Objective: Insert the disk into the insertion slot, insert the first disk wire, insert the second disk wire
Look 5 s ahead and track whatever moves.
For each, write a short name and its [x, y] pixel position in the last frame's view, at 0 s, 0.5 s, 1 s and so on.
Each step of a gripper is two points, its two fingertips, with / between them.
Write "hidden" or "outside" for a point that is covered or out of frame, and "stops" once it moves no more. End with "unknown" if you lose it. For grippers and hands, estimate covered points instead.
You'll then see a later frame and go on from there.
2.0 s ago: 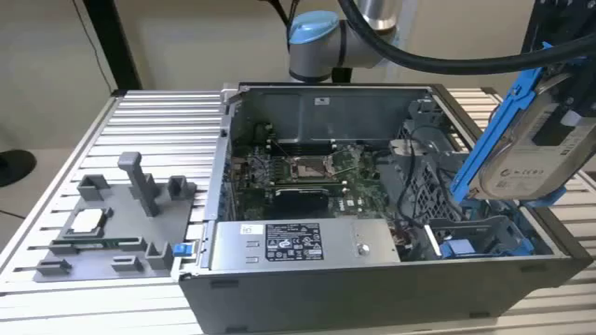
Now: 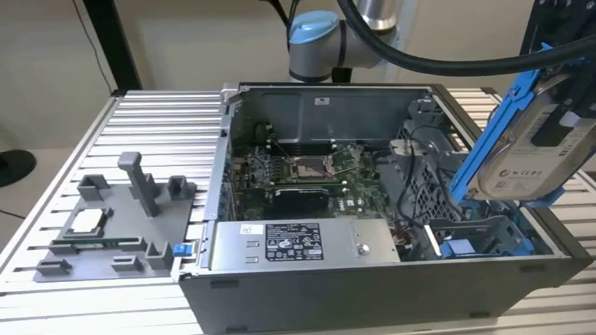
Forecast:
hard disk in blue caddy: [538, 137] [535, 139] [532, 141] [529, 142] [526, 144] [522, 149] [517, 154] [514, 158] [511, 163] [507, 167] [504, 171]
gripper: [532, 131]/[532, 131] [529, 137]/[529, 137] [527, 140]/[527, 140] [527, 140]/[527, 140] [527, 141]/[527, 141] [524, 144]/[524, 144] [518, 150]/[518, 150] [513, 155]/[513, 155] [514, 157]/[514, 157] [509, 160]/[509, 160] [506, 165]/[506, 165]

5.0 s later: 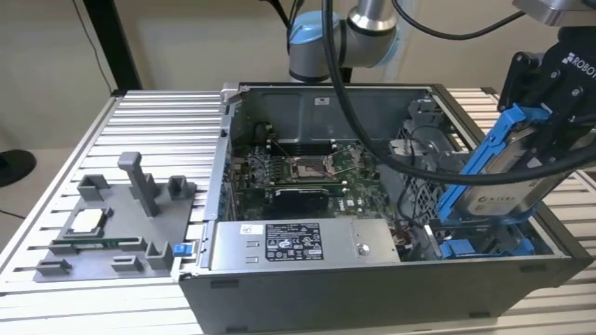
hard disk in blue caddy: [504, 171] [501, 177] [496, 183] [492, 188] stops
gripper: [506, 165]/[506, 165] [508, 173]/[508, 173] [503, 178]/[503, 178] [498, 183]/[498, 183] [495, 187]/[495, 187] stops

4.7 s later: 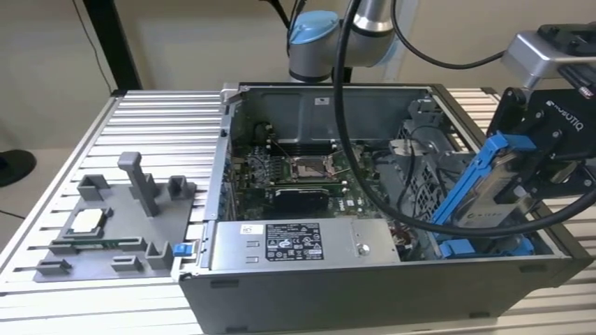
hard disk in blue caddy: [488, 194] [490, 191] [492, 188] [492, 188] [492, 188] [492, 188] [491, 187] [489, 187] [489, 184] [490, 178] [492, 179]
gripper: [496, 190]/[496, 190] [498, 187]/[498, 187] [501, 184]/[501, 184] [503, 184]/[503, 184] [503, 184]/[503, 184] [503, 184]/[503, 184] [502, 183]/[502, 183] [499, 183]/[499, 183] [496, 183]/[496, 183] [499, 177]/[499, 177] [506, 175]/[506, 175]

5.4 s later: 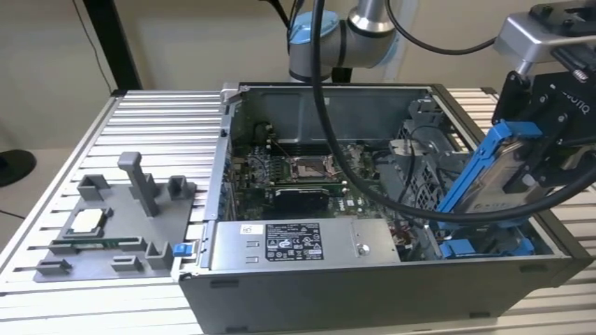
hard disk in blue caddy: [494, 181] [491, 186] [488, 190] [486, 195] [483, 199] [480, 204] [477, 209] [476, 211] [472, 219] [468, 231] [463, 243]
gripper: [506, 177]/[506, 177] [503, 182]/[503, 182] [502, 185]/[502, 185] [499, 189]/[499, 189] [495, 193]/[495, 193] [491, 199]/[491, 199] [487, 204]/[487, 204] [485, 207]/[485, 207] [485, 207]/[485, 207] [472, 173]/[510, 235] [473, 173]/[510, 235]

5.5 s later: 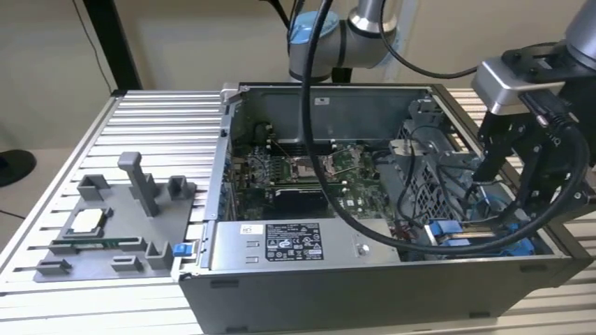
gripper: [478, 164]/[517, 227] [480, 155]/[520, 216] [474, 152]/[511, 210] [476, 154]/[512, 211] [473, 152]/[508, 209] [475, 150]/[511, 208] [485, 183]/[485, 183] [485, 183]/[485, 183] [486, 184]/[486, 184] [487, 186]/[487, 186] [486, 192]/[486, 192]

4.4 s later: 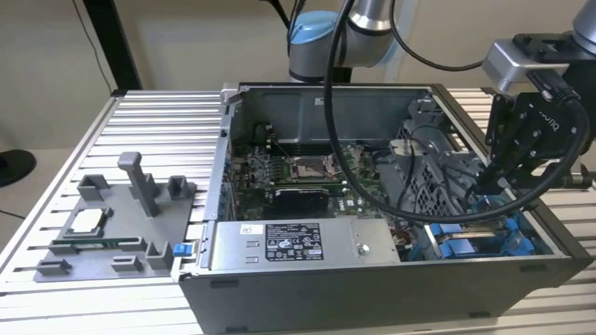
gripper: [487, 185]/[487, 185] [486, 190]/[486, 190] [486, 197]/[486, 197] [488, 202]/[488, 202] [492, 207]/[492, 207] [494, 208]/[494, 208] [494, 210]/[494, 210] [494, 213]/[494, 213] stops

